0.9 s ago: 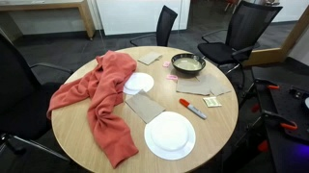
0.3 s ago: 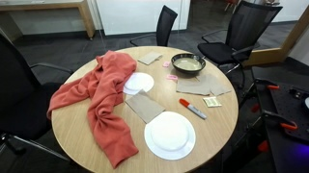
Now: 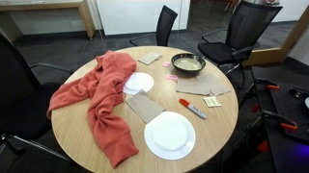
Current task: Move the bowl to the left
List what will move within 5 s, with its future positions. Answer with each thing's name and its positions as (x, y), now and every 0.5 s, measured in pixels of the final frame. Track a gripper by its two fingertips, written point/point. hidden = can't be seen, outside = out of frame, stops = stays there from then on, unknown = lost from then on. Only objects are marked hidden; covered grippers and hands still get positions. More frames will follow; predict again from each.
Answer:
gripper: outside outside (209, 18)/(199, 27) (193, 32)/(181, 40) (188, 38)/(174, 46) (186, 40)/(173, 48) (183, 50)/(170, 58) (181, 55)/(169, 63) (182, 62)/(169, 70) (183, 66)/(170, 73) (183, 68)/(171, 75)

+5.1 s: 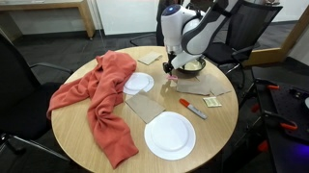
black bowl with cream interior: (188, 64) (188, 64) (185, 64) (182, 65) (178, 66) (173, 71) (168, 76) (165, 81) (167, 84) stops
gripper: (183, 68)/(171, 75) (179, 69)/(174, 72) (177, 67)/(175, 68) (172, 65)/(171, 66) (167, 67)/(165, 68) (161, 72)/(159, 73) (156, 78)/(154, 80) (152, 87)/(150, 88) (155, 92)/(154, 93) (155, 89)/(151, 94) (155, 78)/(143, 91)

